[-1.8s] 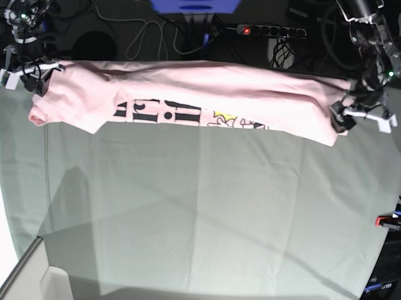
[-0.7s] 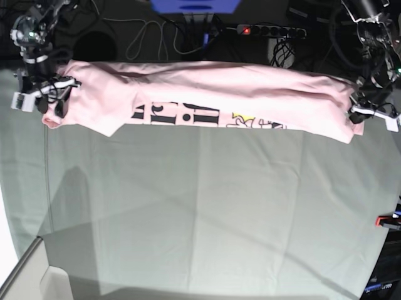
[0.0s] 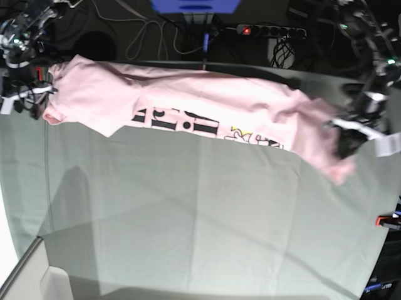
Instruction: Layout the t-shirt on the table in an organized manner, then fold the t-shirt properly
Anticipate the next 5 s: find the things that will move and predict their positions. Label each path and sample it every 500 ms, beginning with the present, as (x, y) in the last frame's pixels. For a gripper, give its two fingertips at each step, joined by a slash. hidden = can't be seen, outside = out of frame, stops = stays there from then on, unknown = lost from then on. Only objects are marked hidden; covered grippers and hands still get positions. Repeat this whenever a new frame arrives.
pink printed t-shirt: (197, 107) (179, 105) (167, 103) (167, 103) (167, 103) (167, 103) (167, 103) (167, 103) (169, 104) (185, 105) (206, 107)
robot's left gripper: (344, 154)/(341, 155) (245, 140)/(242, 139) (200, 117)/(197, 115) (193, 124)/(179, 116) (277, 144)/(268, 142) (363, 134)/(350, 138) (360, 132)/(347, 136) (361, 132)/(347, 136) (379, 125)/(367, 130) (394, 118)/(383, 124) outside/(398, 109)
robot's right gripper: (38, 114)/(23, 108) (27, 115)/(13, 109) (28, 114)/(14, 108) (28, 114)/(14, 108) (27, 115)/(10, 108) (60, 93)/(40, 87) (70, 95)/(50, 89) (72, 92)/(54, 86) (66, 90)/(63, 89) (84, 111)/(80, 111) (184, 104)/(180, 106)

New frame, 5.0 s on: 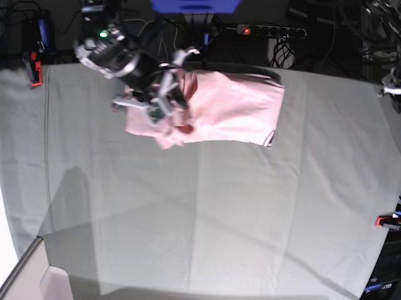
pink printed t-shirt: (206, 107) (218, 109) (224, 106) (221, 108) (222, 107) (224, 107) stops
robot's left gripper: outside/(398, 109) outside outside outside outside outside (372, 102)/(360, 108) (290, 112)/(269, 113) (273, 111)/(253, 111) (280, 100)/(260, 101) (274, 93)/(265, 94)
robot's right gripper: (184, 104)/(180, 106) (244, 111)/(242, 114) (268, 95)/(266, 98) (258, 117)/(256, 120) (264, 107)/(258, 118) (277, 115)/(261, 140) (226, 125)/(206, 146) (193, 128)/(172, 145) (190, 116)/(169, 133) (190, 112)/(169, 129) (190, 112)/(169, 129)

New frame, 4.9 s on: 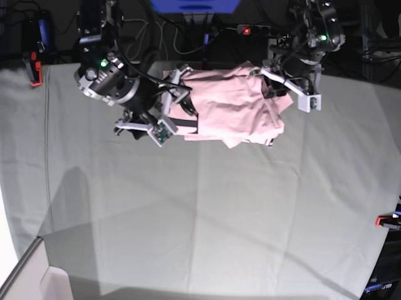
pink printed t-shirt: (226, 106) (229, 106) (234, 107) (238, 106) (237, 106) (237, 106) (235, 105) (233, 105) (226, 105) (217, 104) (201, 128)
robot's left gripper: (274, 93)/(265, 94) (272, 97)/(271, 97) (303, 104)/(302, 104) (287, 108)/(287, 108) (295, 111)/(280, 111) (328, 107)/(312, 110) (339, 113)/(310, 120) (297, 112)/(268, 116) (265, 112)/(237, 112) (256, 109)/(250, 109) (224, 155)/(219, 151)
robot's right gripper: (190, 112)/(169, 129) (190, 108)/(169, 125) (190, 107)/(169, 123) (190, 105)/(169, 122) (193, 114)/(189, 117) (199, 107)/(197, 109) (175, 124)/(172, 126) (171, 126)/(168, 128) (170, 126)/(167, 128) (143, 131)/(140, 132) (53, 139)/(50, 139)

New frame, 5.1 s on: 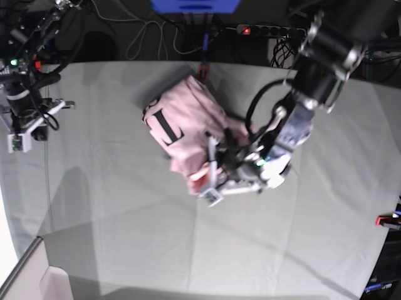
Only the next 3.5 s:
pink printed t-shirt: (197, 134) (178, 148) (170, 145) (167, 154) stops
robot's left gripper: (217, 165)/(213, 160) (184, 184)/(181, 178) (161, 176)/(160, 169) (158, 208)/(150, 181) (281, 202)/(267, 191) (343, 78)/(338, 78) (303, 4)/(299, 5) outside
robot's right gripper: (45, 135)/(42, 135) (19, 120)/(17, 119) (20, 119)/(17, 119) (21, 118)/(19, 118) (23, 102)/(21, 102) (33, 58)/(32, 58) (75, 15)/(74, 15) (110, 3)/(110, 3)

